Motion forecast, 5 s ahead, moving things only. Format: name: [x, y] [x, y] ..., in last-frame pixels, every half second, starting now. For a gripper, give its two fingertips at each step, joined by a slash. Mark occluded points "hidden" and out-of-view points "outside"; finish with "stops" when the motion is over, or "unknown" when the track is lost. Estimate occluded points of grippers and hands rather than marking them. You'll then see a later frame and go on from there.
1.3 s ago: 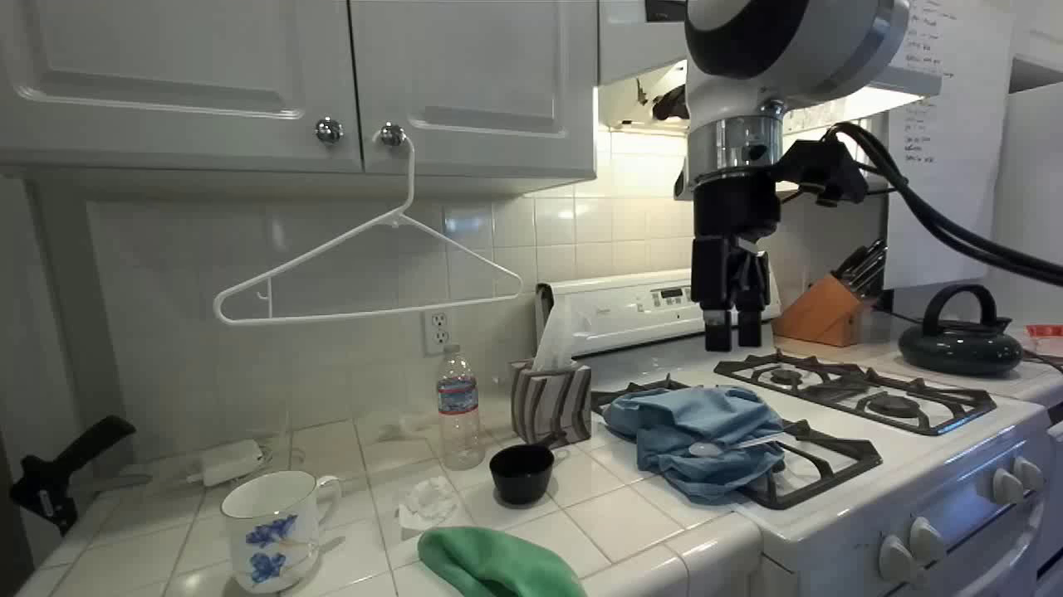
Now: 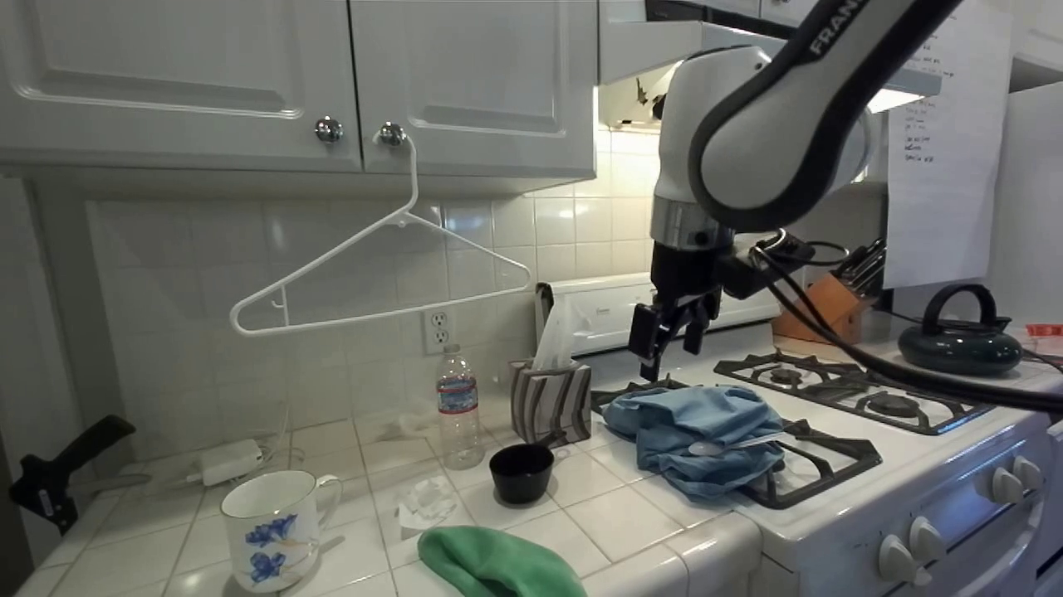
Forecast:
gripper: [689, 352]/[650, 377] [741, 334]/[703, 372] [794, 370]/[756, 419] [770, 412]/[722, 451] [762, 409]/[710, 444] [750, 412]/[694, 441] [744, 428]/[689, 453] [728, 434]/[675, 458] [735, 418]/[684, 446] [756, 394]/[709, 429] [759, 408]/[712, 446]

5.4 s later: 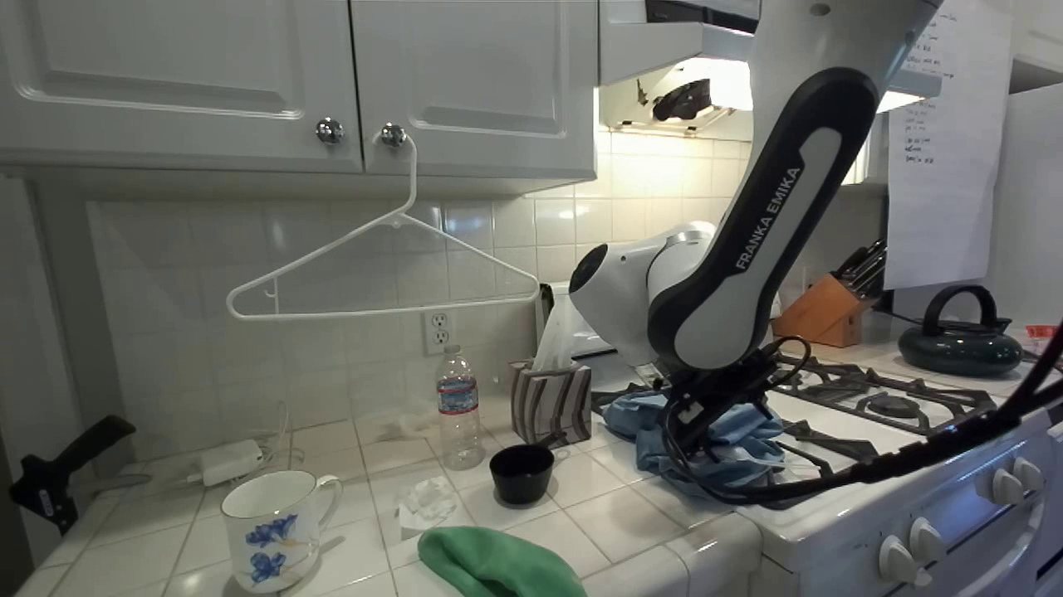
white plastic spoon: [733, 448] [733, 448] [733, 448] [733, 448] [737, 446] [742, 445] [746, 452] [760, 463] [767, 469] stops
gripper: [762, 415]/[715, 454] [765, 419]/[719, 459] [768, 419]/[721, 457] [769, 417]/[722, 453] [759, 407]/[712, 445] [764, 395]/[719, 434] [779, 409]/[736, 454] [798, 392]/[754, 435] [804, 399]/[757, 439] [774, 414]/[724, 445] [758, 418]/[706, 443]

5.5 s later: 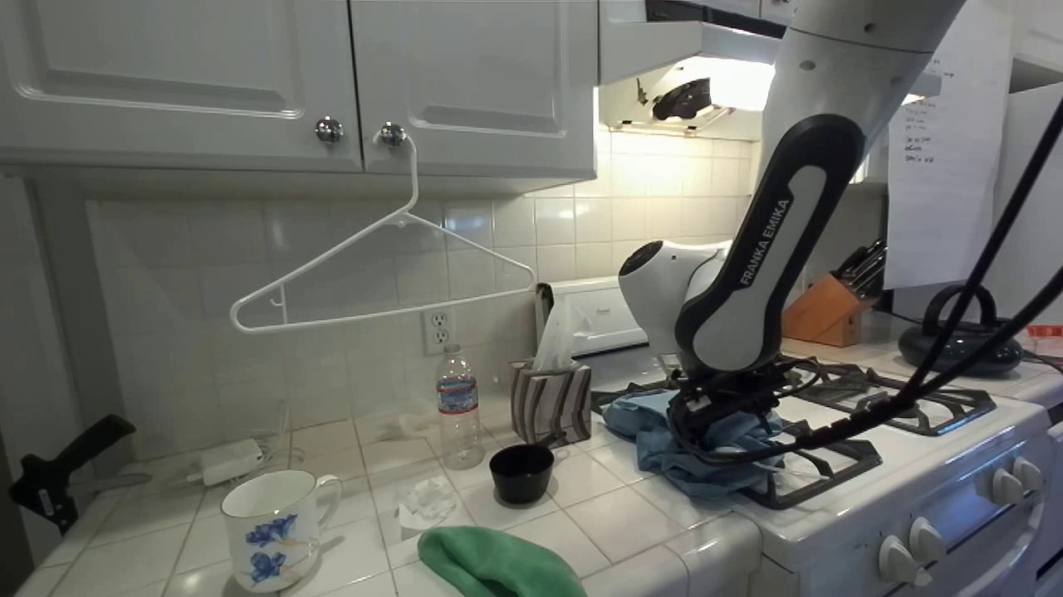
white plastic spoon: [767, 469] [767, 469] [767, 469] [769, 470] [771, 472] [776, 474] [793, 482] [810, 490] [825, 496] [834, 499] [834, 499]
gripper: [763, 429]/[711, 453] [760, 425]/[708, 449] [769, 414]/[719, 443] [774, 414]/[725, 447] [775, 427]/[748, 446] [781, 419]/[735, 453] [794, 425]/[746, 463] [807, 428]/[759, 467] [809, 435]/[763, 474] [801, 443]/[778, 462] [814, 447]/[794, 464]

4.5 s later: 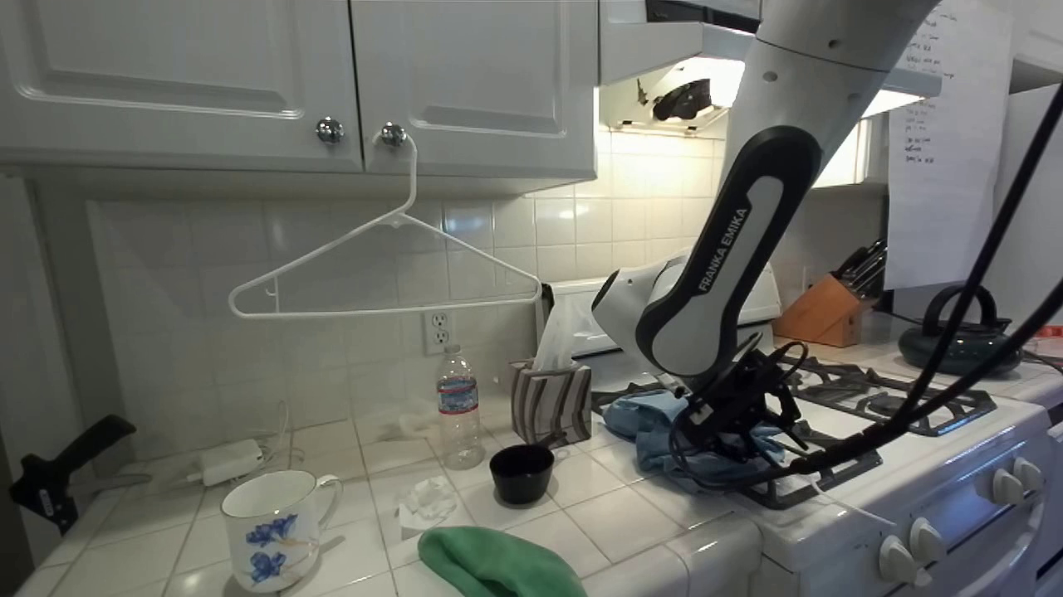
gripper: [800, 442]/[775, 463] [813, 447]/[794, 463] [826, 436]/[783, 472] [833, 435]/[783, 472] [839, 438]/[787, 471] [848, 417]/[792, 433] [847, 430]/[792, 443] [854, 445]/[800, 458] [857, 461]/[808, 474] [852, 456]/[799, 471] [833, 458]/[787, 472]

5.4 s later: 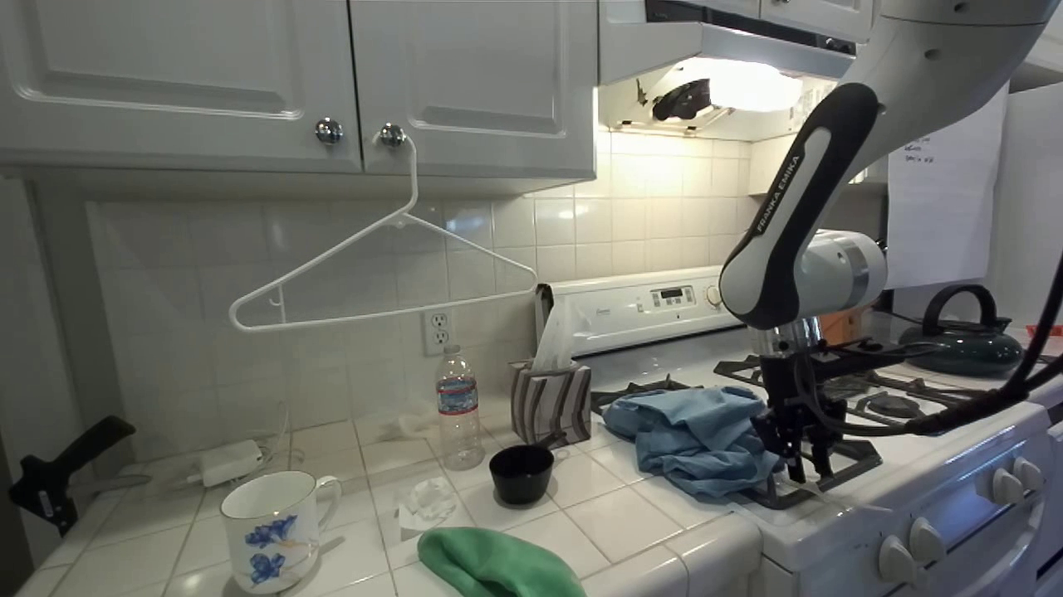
white plastic spoon: [834, 497] [826, 497] [811, 494] [812, 476] [814, 459] [810, 444] [785, 440] [759, 436] [715, 430] [633, 415] [590, 380]
gripper: [823, 471]/[799, 479] [818, 477]/[790, 486] [806, 480]/[787, 488] [797, 484]/[793, 485] [819, 472]/[814, 474] [822, 437]/[817, 438] [769, 426]/[764, 427] [754, 428]/[749, 428] [726, 425]/[721, 426] [636, 417]/[631, 418] [598, 388]/[593, 389]

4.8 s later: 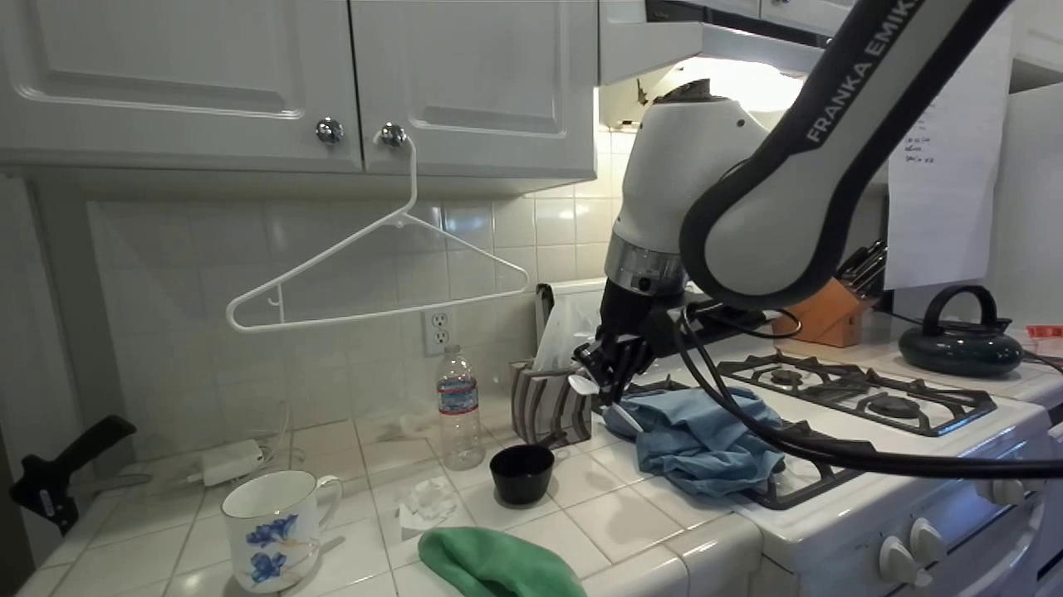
white plastic spoon: [603, 401] [572, 348] [556, 354] [541, 363] [516, 367] [470, 360] [433, 351] [410, 332] [414, 319] stops
gripper: [610, 399]/[605, 401] [579, 350]/[575, 352] [546, 339]/[541, 341] [543, 367]/[538, 370] [527, 367]/[522, 370] [477, 364]/[472, 367] [438, 351]/[433, 354] [407, 322]/[403, 325] [417, 306]/[412, 309] [424, 308]/[419, 311] [416, 335]/[412, 338]

